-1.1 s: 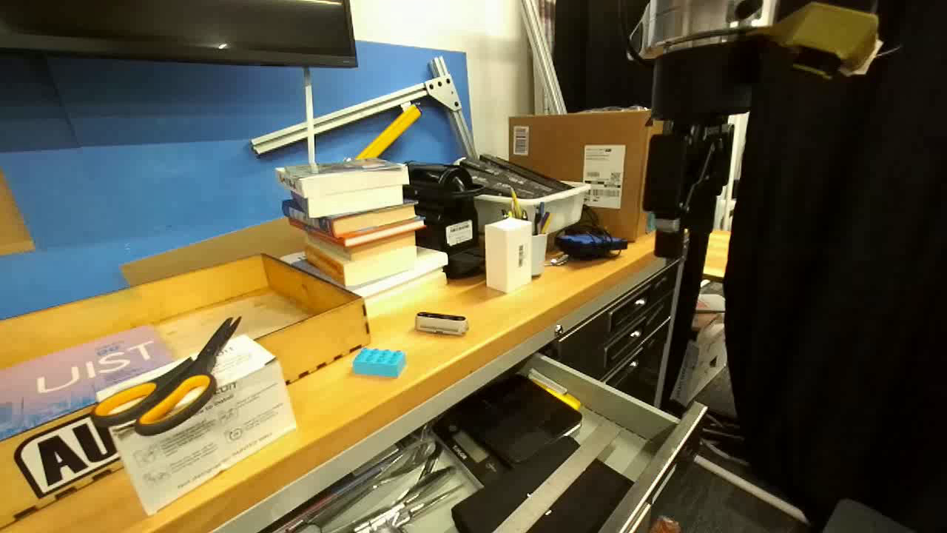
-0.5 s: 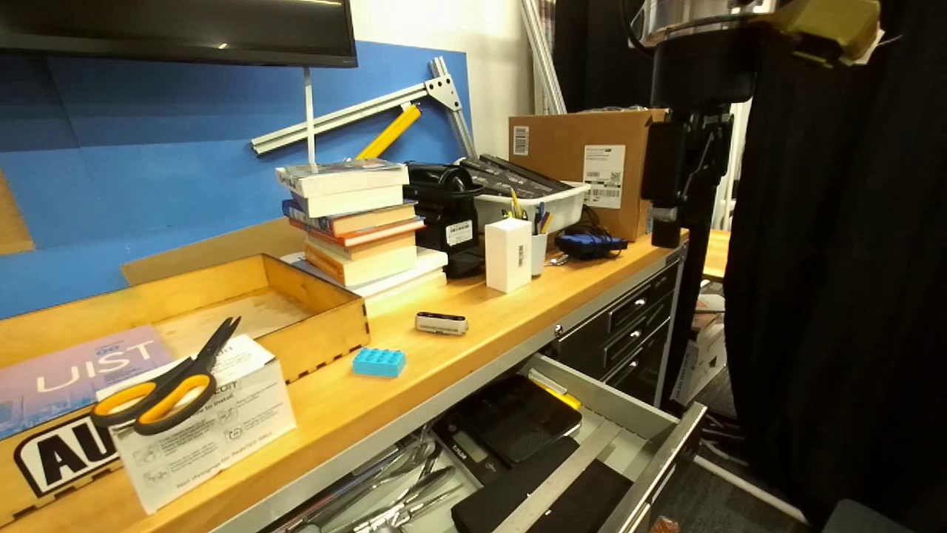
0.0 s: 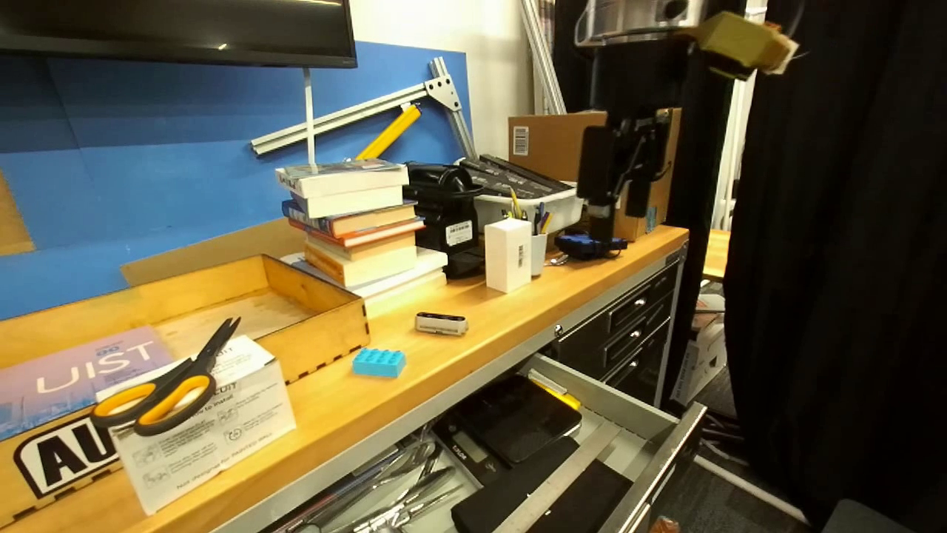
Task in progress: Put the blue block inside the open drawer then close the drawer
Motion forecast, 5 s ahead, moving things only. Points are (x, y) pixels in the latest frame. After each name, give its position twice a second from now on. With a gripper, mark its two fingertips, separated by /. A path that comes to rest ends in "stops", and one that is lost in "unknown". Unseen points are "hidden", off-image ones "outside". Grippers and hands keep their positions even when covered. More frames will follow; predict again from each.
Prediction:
blue toy block: (379, 363) (379, 363) (379, 363) (379, 364) (383, 369) (412, 361) (475, 381) (510, 410) (519, 428) (527, 446) (531, 454)
gripper: (635, 216)/(604, 239) (497, 262)/(464, 290) (420, 313)/(384, 348) (400, 338)/(363, 374) (392, 364)/(370, 383) (426, 359)/(410, 370) (488, 374)/(472, 386) (538, 415)/(521, 429) (569, 404)/(530, 438) (671, 415)/(629, 454) (719, 451)/(678, 501)

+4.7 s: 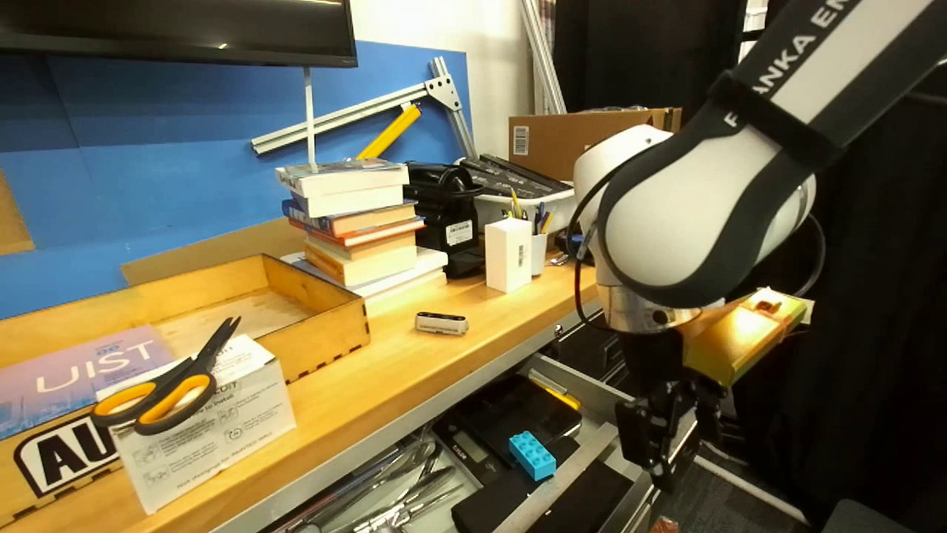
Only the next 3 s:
blue toy block: (531, 455) (530, 454) (510, 440) (469, 412) (453, 401) hidden hidden
metal tool drawer with black front: (500, 463) (498, 462) (480, 457) (441, 447) (411, 436) (392, 428) (389, 426)
gripper: (710, 441)/(667, 486) (710, 453)/(672, 508) (667, 439)/(633, 496) (583, 404)/(545, 453) (533, 386)/(500, 435) (501, 369)/(466, 414) (503, 339)/(460, 377)

